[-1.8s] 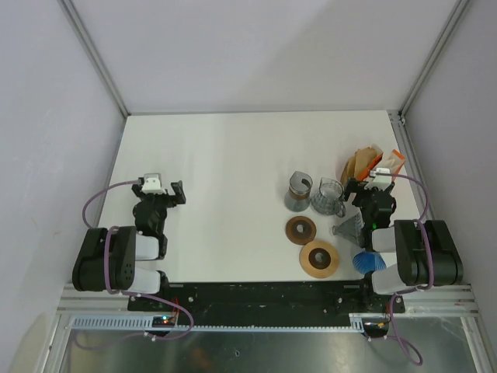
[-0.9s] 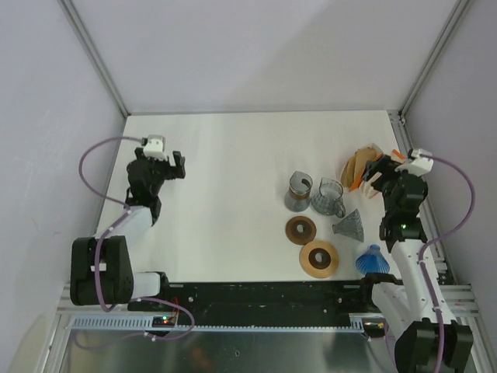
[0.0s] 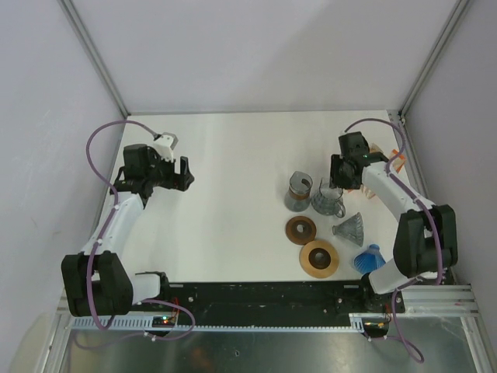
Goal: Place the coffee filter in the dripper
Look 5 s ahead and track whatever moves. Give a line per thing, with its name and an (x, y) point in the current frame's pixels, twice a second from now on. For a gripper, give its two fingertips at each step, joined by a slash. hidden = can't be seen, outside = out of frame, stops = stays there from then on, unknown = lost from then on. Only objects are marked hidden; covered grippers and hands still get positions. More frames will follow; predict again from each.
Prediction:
glass server with handle: (328, 197) (324, 194) (273, 177) (227, 181) (219, 217) stops
clear ribbed dripper cone: (351, 227) (351, 225) (351, 227) (350, 228) (351, 226) (351, 226) (351, 228) (350, 228) (351, 226) (352, 228) (351, 211)
robot's left gripper: (173, 172)/(193, 178) (173, 173)/(193, 179) (172, 174)/(193, 179) (161, 174)/(185, 179) (153, 174)/(178, 178) (152, 174)/(177, 178) (152, 174)/(177, 178) (153, 174)/(177, 178) (157, 174)/(180, 178) stops
robot's right gripper: (333, 186)/(344, 187) (339, 190)/(339, 190) (342, 139)/(342, 139) (229, 168)/(229, 168) (219, 203)/(219, 203) (220, 209)/(220, 209) (219, 210)/(219, 204) (216, 195)/(223, 176) (320, 177)/(341, 176) (346, 213)/(362, 220) (349, 217)/(349, 217)

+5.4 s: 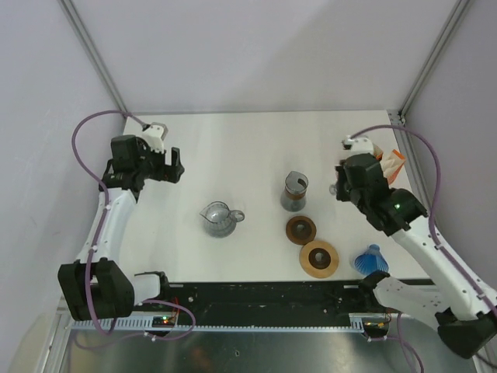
clear ribbed dripper cone: (349, 183) (279, 168) (240, 176) (231, 185) (225, 186) (216, 185) (215, 185) (208, 185) (195, 180) (184, 186) (184, 192)
robot's left gripper: (160, 163)/(183, 169) (181, 150)/(200, 160) (216, 154)/(231, 171) (222, 161)/(230, 169) (223, 174)/(223, 174) (209, 174)/(209, 174) (207, 175)/(207, 175) (206, 179)/(206, 179) (184, 172)/(184, 172) (176, 184)/(176, 184) (175, 188)/(175, 188)
robot's right gripper: (339, 183)/(339, 183) (263, 184)/(263, 184) (235, 194)/(235, 194) (231, 197)/(231, 197) (234, 201)/(233, 198) (221, 207)/(220, 186) (229, 164)/(249, 150) (227, 183)/(241, 176) (255, 175)/(274, 168) (288, 193)/(308, 189) (288, 193)/(308, 189)

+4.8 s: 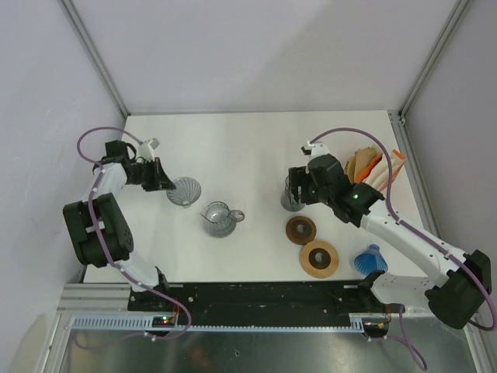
dark wooden ring: (301, 230) (301, 230) (301, 230) (301, 230) (301, 230) (296, 229) (269, 218) (251, 200) (244, 185) (231, 177) (217, 167)
robot's left gripper: (175, 187)/(175, 187) (176, 188)/(176, 188) (169, 185)/(178, 184) (160, 175)/(173, 175) (156, 169)/(170, 170) (155, 166)/(170, 168) (191, 161)/(202, 170) (232, 184)/(241, 197) (238, 190)/(239, 191) (218, 150)/(218, 151) (207, 159)/(207, 160)
robot's right gripper: (288, 193)/(308, 189) (288, 193)/(307, 189) (294, 194)/(312, 191) (306, 223)/(320, 222) (303, 227)/(313, 226) (306, 226)/(306, 226) (277, 223)/(277, 223) (253, 186)/(253, 186) (252, 185)/(253, 184) (267, 174)/(286, 166) (255, 150)/(273, 145)

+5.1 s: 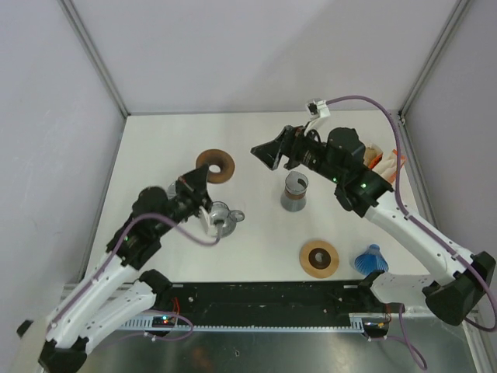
dark wooden ring: (215, 166) (220, 173) (229, 177) (250, 173) (237, 190) (222, 204) (214, 207) stops
robot's left gripper: (208, 167)/(208, 168) (219, 178)/(219, 178) (212, 168)/(211, 174) (179, 144)/(190, 165) (156, 166)/(175, 171) (161, 180)/(179, 182) (163, 181)/(180, 184) stops
robot's right gripper: (252, 150)/(269, 145) (225, 174)/(238, 169) (230, 174)/(232, 173) (252, 170)/(256, 170) (236, 189)/(239, 187) (223, 203)/(226, 202) (213, 204)/(216, 203) (215, 204)/(223, 201) (219, 199)/(228, 196) (213, 202)/(225, 194) (222, 204)/(229, 199)

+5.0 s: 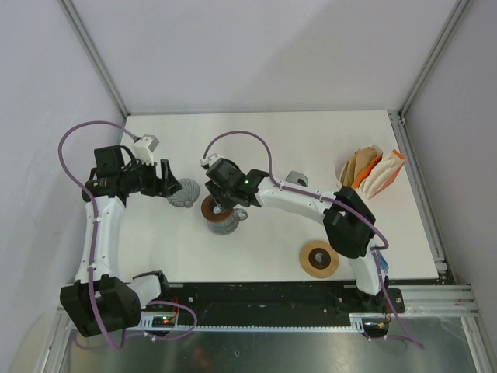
clear ribbed dripper cone: (183, 193) (183, 193) (183, 193) (184, 192) (185, 191) (184, 181) (188, 174) (197, 173) (214, 190) (216, 198) (215, 201)
robot's left gripper: (164, 183)/(181, 186) (164, 183)/(181, 186) (159, 182)/(178, 185) (158, 187)/(174, 188) (173, 188)/(173, 188) (171, 176)/(171, 176) (175, 168)/(175, 168) (182, 171)/(182, 171) (200, 191)/(200, 191) (201, 201)/(201, 201) (200, 204)/(200, 204)
robot's right gripper: (221, 205)/(229, 199) (224, 202)/(231, 197) (221, 205)/(232, 198) (220, 203)/(233, 194) (227, 194)/(241, 184) (216, 185)/(230, 177) (202, 173)/(214, 168) (208, 169)/(208, 169) (226, 187)/(226, 187) (227, 196)/(227, 196) (227, 200)/(227, 200)

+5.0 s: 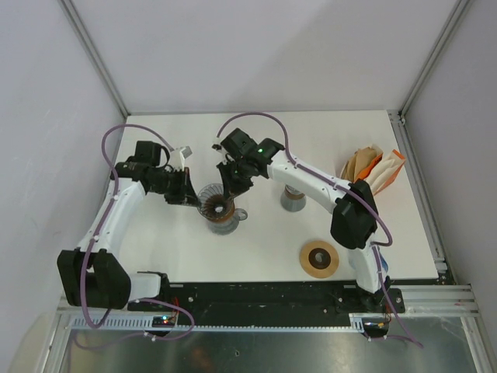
white paper coffee filter: (355, 164) (355, 164) (355, 164) (355, 164) (355, 164) hidden hidden (355, 164) (355, 164) (354, 157) (362, 130)
robot's left gripper: (200, 204)/(200, 204) (205, 201)/(205, 201) (207, 200)/(207, 200) (206, 198)/(208, 198) (201, 191)/(210, 191) (197, 182)/(209, 184) (186, 163)/(201, 168) stops
robot's right gripper: (226, 200)/(226, 200) (230, 197)/(230, 197) (231, 198)/(231, 198) (230, 197)/(231, 197) (223, 196)/(230, 194) (226, 173)/(240, 168) (335, 151)/(353, 150) (353, 163)/(365, 161) (359, 167)/(362, 166) (362, 162)/(362, 162) (359, 144)/(359, 144)

